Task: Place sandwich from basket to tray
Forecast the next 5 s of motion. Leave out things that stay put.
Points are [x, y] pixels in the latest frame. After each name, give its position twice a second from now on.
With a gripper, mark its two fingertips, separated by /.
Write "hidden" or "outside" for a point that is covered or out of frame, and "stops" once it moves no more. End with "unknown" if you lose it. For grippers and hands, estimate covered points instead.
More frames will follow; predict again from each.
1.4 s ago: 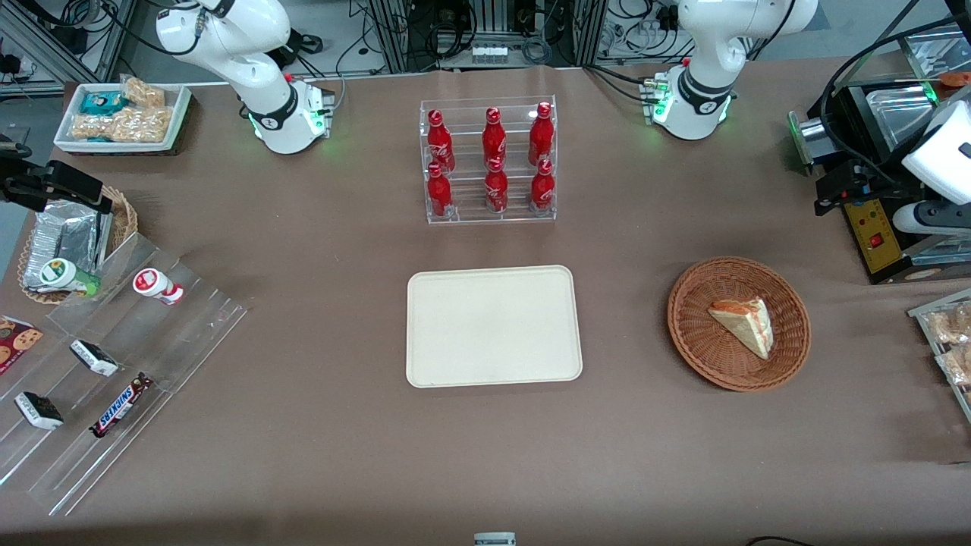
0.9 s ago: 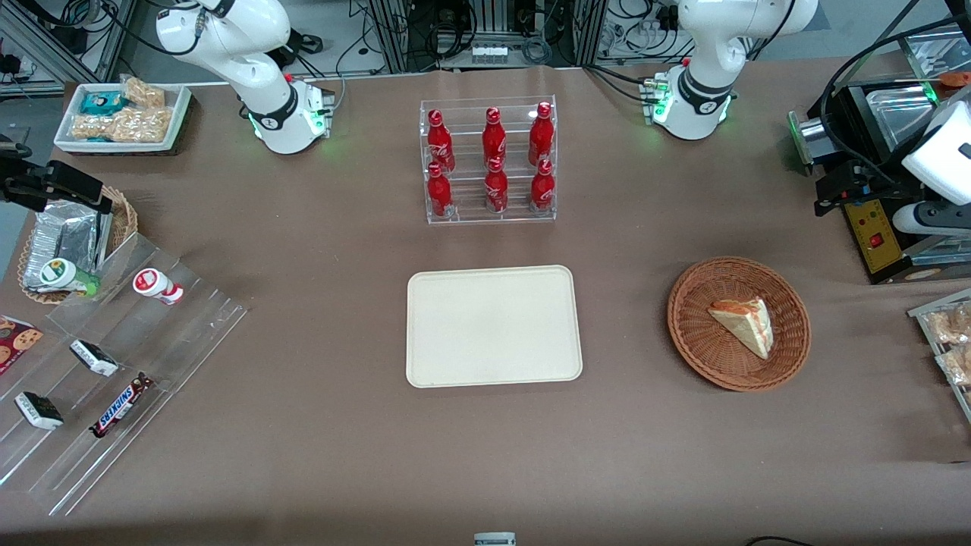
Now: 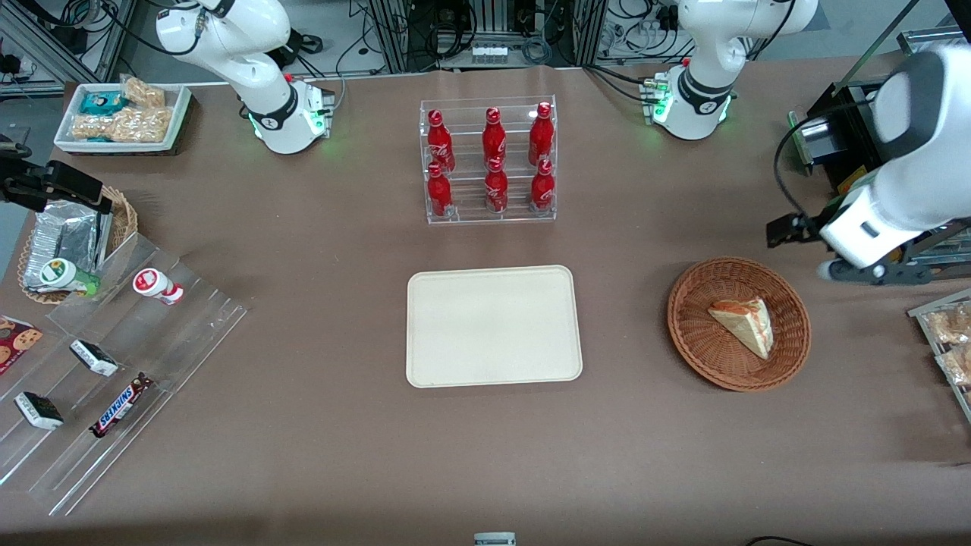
triangular sandwich: [745, 325] [745, 325] [745, 325] [744, 325] [735, 329] [687, 330] [580, 332] [506, 330] [488, 325] stops
gripper: [773, 242]/[827, 244] [749, 276]/[795, 271] [755, 309]/[785, 282] [748, 332]/[766, 300] [747, 327]/[753, 314] [688, 329]/[695, 321] [563, 320]/[569, 317] [499, 314]/[505, 313] [482, 314]/[495, 312] [474, 328]/[517, 317] [591, 332]/[638, 317]

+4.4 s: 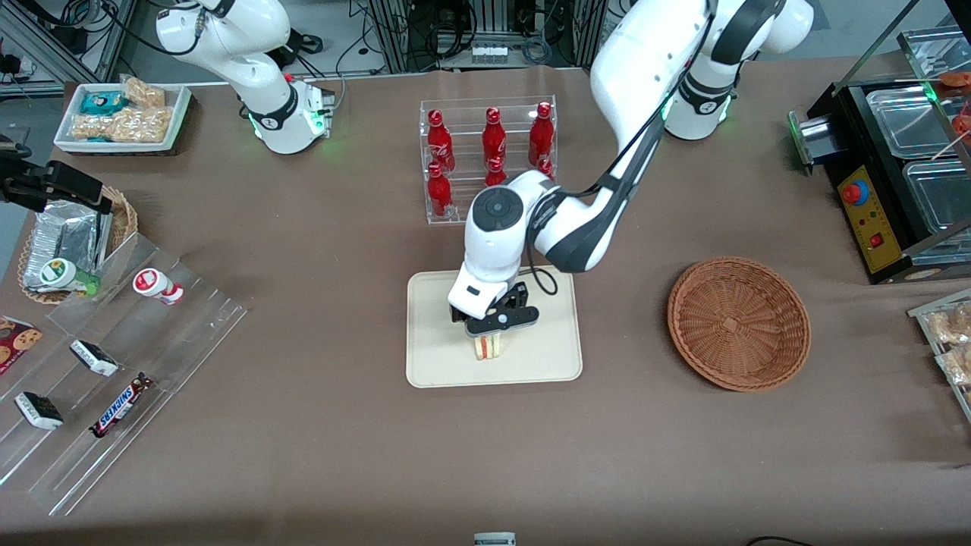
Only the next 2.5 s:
gripper: [469, 326]/[508, 317] [572, 332]/[619, 316] [701, 314]/[754, 303] [795, 266]/[854, 264] [831, 260]/[895, 265] [838, 231]/[903, 236]

